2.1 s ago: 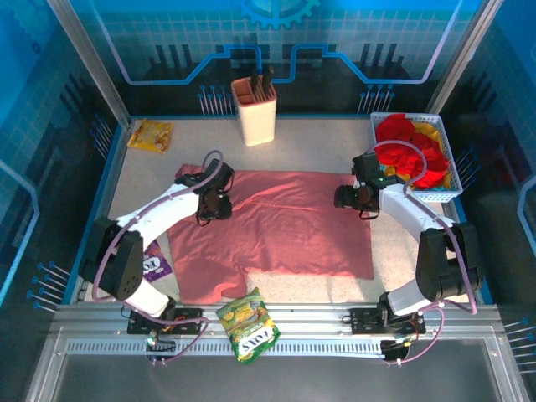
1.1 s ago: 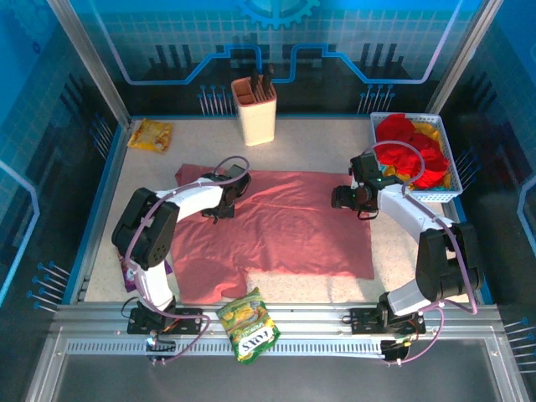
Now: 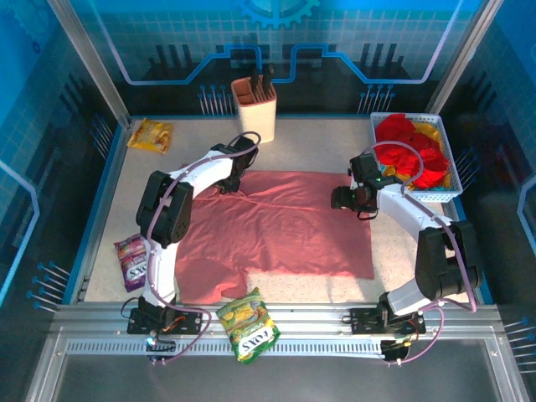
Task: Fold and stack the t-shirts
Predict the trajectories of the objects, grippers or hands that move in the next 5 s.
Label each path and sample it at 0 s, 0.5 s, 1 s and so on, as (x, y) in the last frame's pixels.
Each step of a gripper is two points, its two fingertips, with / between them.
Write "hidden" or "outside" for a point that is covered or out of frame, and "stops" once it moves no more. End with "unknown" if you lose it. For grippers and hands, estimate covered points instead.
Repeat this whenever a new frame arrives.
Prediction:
robot's left gripper: (211, 182)/(221, 186) (212, 195)/(221, 197) (217, 195)/(225, 197) (219, 192)/(223, 193) (218, 195)/(219, 195) (215, 194)/(223, 195) (217, 192)/(225, 194) (219, 194)/(226, 195) (220, 196)/(221, 196) (218, 216)/(218, 216) (209, 224)/(228, 232)

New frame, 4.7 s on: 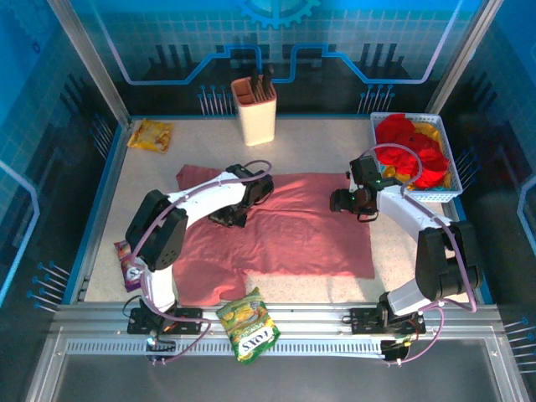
robot's left gripper: (218, 223)/(219, 223) (206, 219)/(226, 225) (170, 214)/(186, 205) (170, 210)/(178, 200) (170, 216)/(175, 204) (175, 212)/(178, 202) (182, 209)/(183, 208) (178, 206)/(178, 206) (178, 225)/(182, 218) (183, 199)/(198, 189) (198, 191)/(212, 185)
robot's right gripper: (336, 206)/(356, 207) (335, 206)/(356, 207) (334, 207)/(355, 209) (334, 209)/(355, 210) (334, 209)/(355, 210) (334, 209)/(355, 210) (334, 209)/(355, 211) (335, 211)/(356, 212) (335, 212)/(355, 213) (328, 198)/(351, 200) (320, 192)/(342, 194)

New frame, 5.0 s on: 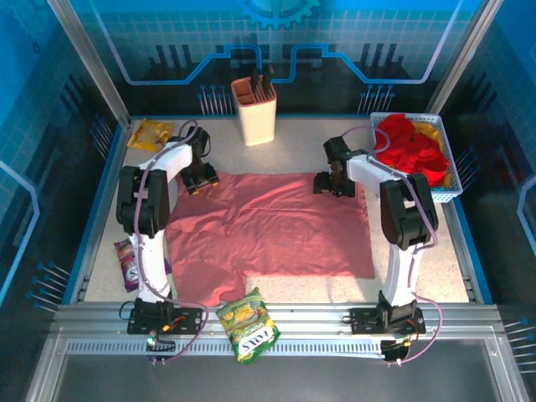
dusty pink t-shirt: (263, 231) (263, 224) (264, 212) (265, 209) (265, 209) (265, 209) (265, 209) (266, 208) (268, 207) (268, 204) (270, 196)
robot's left gripper: (198, 191)/(212, 185) (196, 184)/(209, 178) (202, 171)/(214, 164) (194, 165)/(210, 156) (190, 236)/(208, 228) (183, 271)/(201, 260) (181, 281)/(199, 269) (180, 283)/(197, 273) (190, 278)/(206, 270) (205, 262)/(206, 262) (201, 211)/(202, 210)
robot's right gripper: (320, 192)/(342, 194) (325, 177)/(345, 181) (325, 157)/(344, 160) (322, 151)/(345, 152) (347, 206)/(376, 213) (357, 243)/(377, 255) (357, 247)/(365, 254) (366, 241)/(366, 241) (370, 239)/(370, 239) (369, 238)/(369, 238) (370, 213)/(370, 213)

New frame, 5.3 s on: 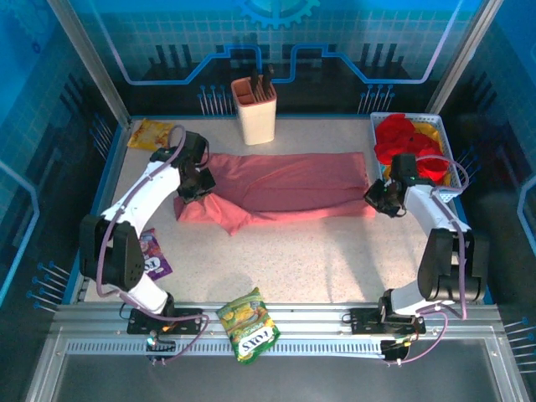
robot's left gripper: (205, 195)/(205, 194) (204, 178)/(205, 177) (197, 192)/(213, 183) (213, 208)/(224, 200) (215, 206)/(222, 200) (219, 199)/(220, 198) (223, 174)/(224, 173) (229, 161)/(239, 154) (221, 189)/(233, 181) (248, 172)/(258, 163) (237, 174)/(248, 166)
robot's right gripper: (369, 203)/(370, 203) (364, 191)/(371, 197) (345, 182)/(369, 195) (345, 193)/(370, 206) (346, 194)/(370, 207) (347, 194)/(371, 207) (347, 196)/(370, 209) (344, 198)/(368, 211) (343, 199)/(367, 212) (338, 189)/(362, 201) (333, 173)/(351, 180)

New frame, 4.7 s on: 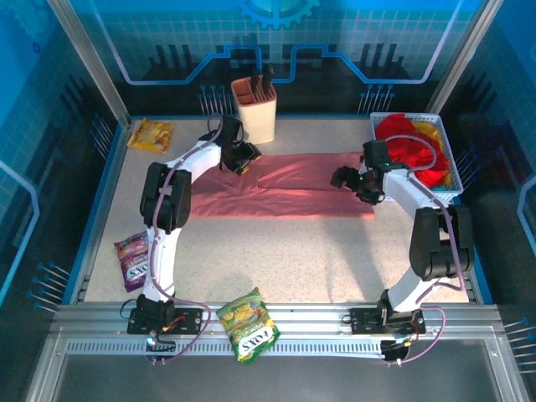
dusty pink t-shirt: (273, 186) (273, 186) (274, 188) (281, 199) (294, 219) (298, 227) (298, 229) (301, 226) (309, 216) (315, 208) (315, 208)
robot's left gripper: (248, 168)/(257, 158) (225, 178)/(237, 172) (219, 193)/(231, 189) (235, 195)/(248, 193) (278, 193)/(291, 193) (285, 183)/(303, 184) (236, 181)/(256, 180) (220, 217)/(241, 214) (240, 230)/(259, 229) (248, 255)/(265, 253) (255, 269)/(271, 269)
robot's right gripper: (336, 184)/(359, 196) (331, 166)/(345, 171) (329, 179)/(338, 181) (320, 201)/(331, 204) (297, 250)/(308, 251) (291, 236)/(315, 236) (294, 192)/(318, 190) (291, 183)/(312, 183) (313, 155)/(333, 159) (307, 148)/(331, 154) (334, 174)/(355, 179)

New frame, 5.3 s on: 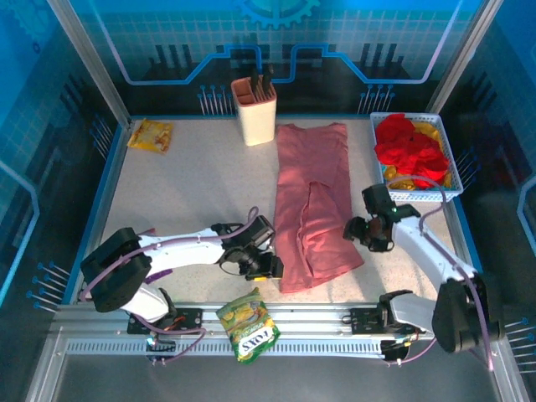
dusty pink t-shirt: (315, 208) (315, 208) (315, 208) (316, 211) (317, 211) (315, 194) (314, 187) (314, 183) stops
robot's left gripper: (266, 278)/(279, 277) (273, 287)/(285, 286) (278, 287)/(283, 287) (280, 288)/(281, 288) (276, 283)/(277, 283) (283, 238)/(283, 237) (284, 207)/(285, 207) (282, 191)/(283, 191) (285, 183)/(286, 183) (263, 182)/(275, 178) (292, 213)/(302, 209)
robot's right gripper: (349, 236)/(368, 243) (349, 251)/(363, 258) (353, 256)/(357, 258) (362, 270)/(362, 270) (364, 277)/(364, 277) (354, 240)/(354, 240) (350, 205)/(350, 205) (345, 186)/(345, 186) (344, 182)/(345, 183) (336, 172)/(359, 186) (321, 203)/(342, 217)

